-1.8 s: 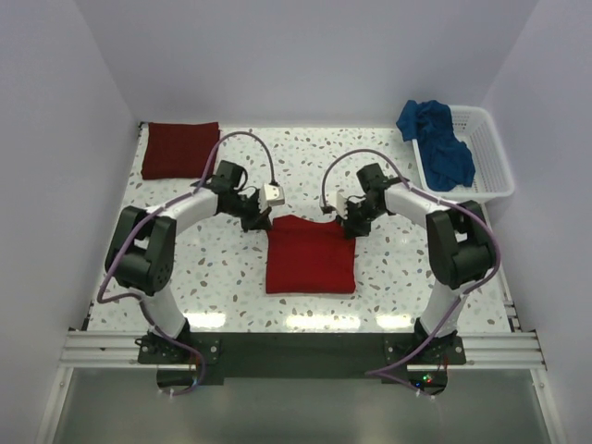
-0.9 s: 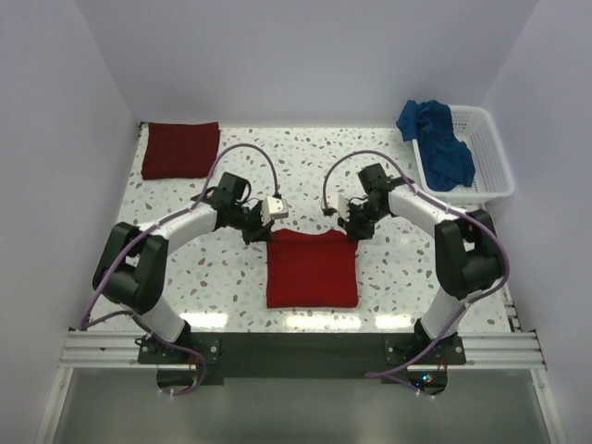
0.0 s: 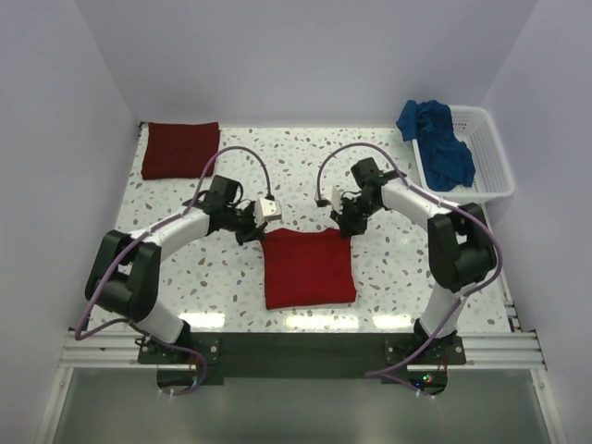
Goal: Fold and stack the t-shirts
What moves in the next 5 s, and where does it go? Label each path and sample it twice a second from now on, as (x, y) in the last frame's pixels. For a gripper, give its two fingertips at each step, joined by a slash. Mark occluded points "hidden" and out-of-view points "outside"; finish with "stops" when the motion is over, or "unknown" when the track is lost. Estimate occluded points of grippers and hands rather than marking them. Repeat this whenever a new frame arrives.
robot's left gripper: (265, 237)/(265, 237) (264, 241)/(264, 242) (287, 224)/(286, 236) (312, 233)/(308, 247) (312, 243)/(310, 249) (310, 246)/(310, 246) (311, 236)/(311, 236) (313, 228)/(312, 233) (286, 216)/(285, 231) (281, 218)/(282, 230) (281, 232)/(281, 235)
robot's right gripper: (342, 236)/(342, 235) (342, 245)/(342, 245) (333, 219)/(335, 216) (318, 225)/(320, 224) (315, 238)/(316, 237) (310, 244)/(311, 243) (309, 250)/(310, 250) (310, 252)/(311, 251) (327, 228)/(332, 223) (346, 240)/(352, 233) (350, 242)/(351, 241)

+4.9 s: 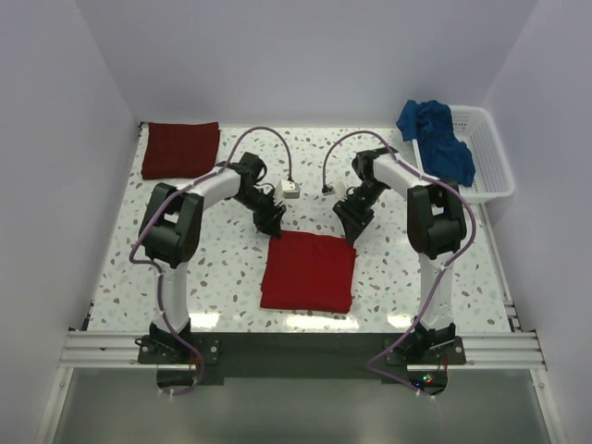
red folded t-shirt: (309, 272) (307, 265) (309, 254) (312, 252) (312, 250) (316, 250) (317, 250) (317, 249) (317, 248) (315, 247) (312, 247)
robot's left gripper: (281, 229)/(282, 236) (272, 226)/(272, 226) (270, 219)/(270, 221) (279, 215)/(285, 229) (292, 277)/(297, 277) (279, 270)/(284, 273) (235, 229)/(246, 232) (230, 241)/(243, 238) (233, 247)/(246, 243) (263, 246)/(276, 238) (276, 242)/(286, 231)
robot's right gripper: (349, 244)/(353, 239) (357, 237)/(357, 237) (352, 225)/(352, 225) (333, 222)/(347, 213) (327, 277)/(337, 286) (336, 270)/(347, 276) (309, 257)/(316, 246) (283, 288)/(285, 275) (283, 281)/(283, 280) (284, 257)/(284, 257) (278, 257)/(278, 256)

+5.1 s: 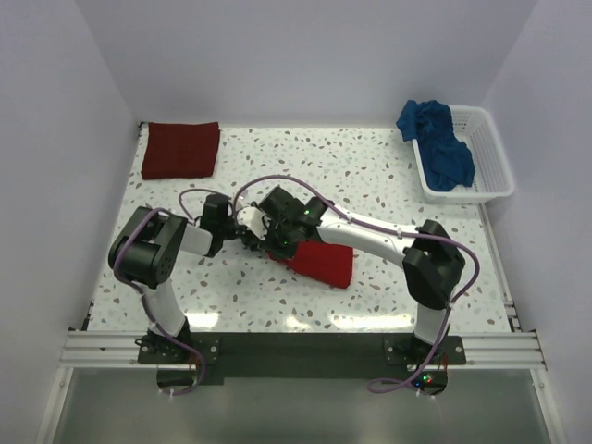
red folded t-shirt: (312, 247) (305, 249) (281, 210) (253, 162) (226, 145) (218, 141) (214, 140) (212, 139) (207, 139) (198, 140) (192, 144)
robot's left gripper: (277, 240)/(285, 231) (278, 224)/(278, 224) (261, 184)/(261, 184) (242, 136)/(242, 136) (220, 111)/(220, 111) (211, 110)/(212, 110) (208, 107)/(208, 107) (206, 106)/(206, 106) (194, 104)/(194, 104) (176, 108)/(176, 108) (160, 114)/(160, 114)
robot's right gripper: (276, 257)/(276, 256) (268, 257)/(270, 253) (286, 227)/(304, 203) (307, 226)/(327, 202) (309, 229)/(329, 206) (309, 229)/(329, 206) (309, 229)/(329, 206) (309, 229)/(329, 206) (309, 232)/(328, 209) stops

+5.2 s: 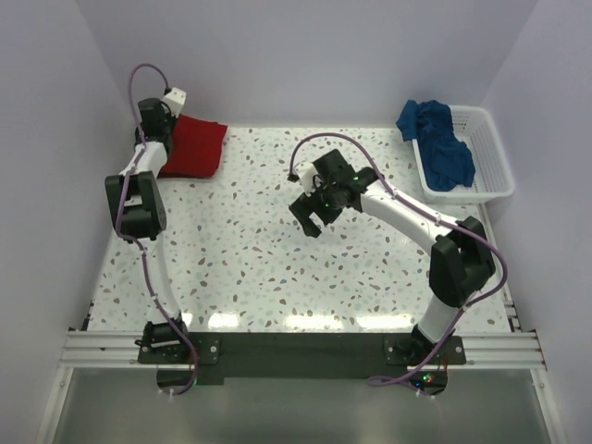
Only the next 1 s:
robot's left gripper: (152, 122)/(163, 126) (132, 100)/(163, 110) (202, 140)/(231, 157)
robot's right gripper: (306, 233)/(325, 212) (316, 223)/(338, 202) (352, 209)/(378, 197)

